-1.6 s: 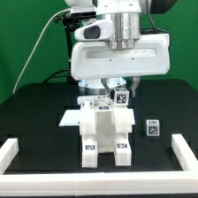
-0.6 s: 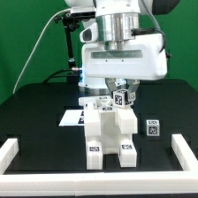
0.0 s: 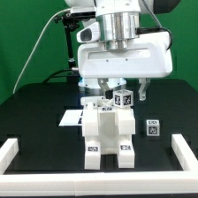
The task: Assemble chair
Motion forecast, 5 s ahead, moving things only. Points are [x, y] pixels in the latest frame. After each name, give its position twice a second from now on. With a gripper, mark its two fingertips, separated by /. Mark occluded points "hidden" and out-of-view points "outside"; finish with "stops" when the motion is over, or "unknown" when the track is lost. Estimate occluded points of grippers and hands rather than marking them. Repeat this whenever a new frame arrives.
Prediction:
gripper: [112, 99]/[137, 100] [109, 100]/[141, 98] [111, 101]/[141, 98] [119, 100]/[133, 99] [120, 100]/[131, 101] [117, 100]/[137, 102] [113, 101]/[144, 100] [112, 102]/[142, 98] [120, 101]/[134, 100] [120, 100]/[133, 101] [121, 100]/[133, 102]

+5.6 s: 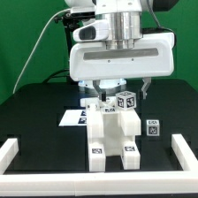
white tagged cube nut: [126, 101] [126, 101] [126, 101] [126, 101] [128, 101] [129, 102] stops
gripper: [106, 101]/[138, 99] [107, 102]/[136, 98] [114, 102]/[136, 98] [118, 101]/[132, 100] [121, 101]/[134, 101] [121, 101]/[138, 102] [118, 105]/[149, 102] [117, 106]/[144, 101] [124, 104]/[137, 103] [124, 104]/[138, 104] [126, 105]/[138, 105]

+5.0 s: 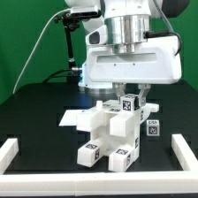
white toy chair: [115, 134] [118, 128] [117, 124] [115, 123] [112, 123] [111, 123] [111, 123] [111, 127] [111, 132] stops
white tagged cube nut: [130, 103] [136, 100] [136, 98] [132, 98] [129, 97] [128, 98] [128, 98] [126, 98] [127, 101] stops
white tagged cube nut: [153, 128] [153, 127] [140, 127] [143, 131] [144, 133] stops
gripper: [126, 105]/[138, 105] [120, 104]/[145, 106] [119, 104]/[146, 106] [116, 96]/[146, 95] [109, 98]/[140, 98] [107, 96]/[138, 96] [97, 94]/[128, 93] [95, 102]/[128, 101] [94, 115]/[128, 116] [93, 119]/[127, 120] [105, 101]/[138, 100]

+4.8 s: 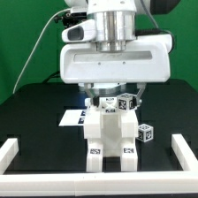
white toy chair: [111, 133] [111, 133] [111, 133] [111, 133] [112, 133] [114, 134] [115, 134] stops
white tagged cube nut: [127, 102] [127, 102] [127, 102] [127, 102] [128, 103] [131, 104] [133, 104] stops
gripper: [97, 110]/[131, 110] [116, 93]/[147, 93] [112, 99]/[143, 100] [113, 100]/[141, 103] [121, 101]/[133, 103] [126, 101]/[133, 104] [130, 101]/[133, 105] [124, 101]/[146, 105] [120, 104]/[152, 104] [123, 106]/[145, 105] [128, 105]/[140, 107]

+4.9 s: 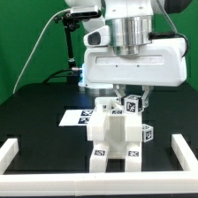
white toy chair: [116, 134] [118, 134] [121, 133] [124, 133] [129, 133] [133, 133] [137, 132] [140, 132] stops
white tagged cube nut: [134, 104] [135, 105] [137, 105] [140, 106] [144, 107] [145, 107] [147, 108] stops
gripper: [128, 105]/[141, 106] [131, 105]/[140, 107] [134, 105]/[139, 108] [139, 105]/[138, 109] [145, 106]/[139, 110] [146, 107]/[138, 111] [153, 108]/[144, 112] [160, 99]/[143, 106] [158, 86]/[141, 92] [158, 86]/[140, 92] [158, 74]/[151, 79]

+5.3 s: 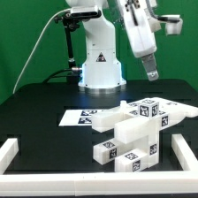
gripper: [155, 76]/[154, 79] [143, 75]/[161, 73] [142, 77]/[168, 73] [124, 85]/[155, 81] [119, 86]/[149, 83] [106, 80]/[134, 76] [101, 84]/[128, 80] [121, 83]/[147, 78] [120, 84]/[146, 79] [121, 89]/[146, 85] [125, 90]/[151, 87]

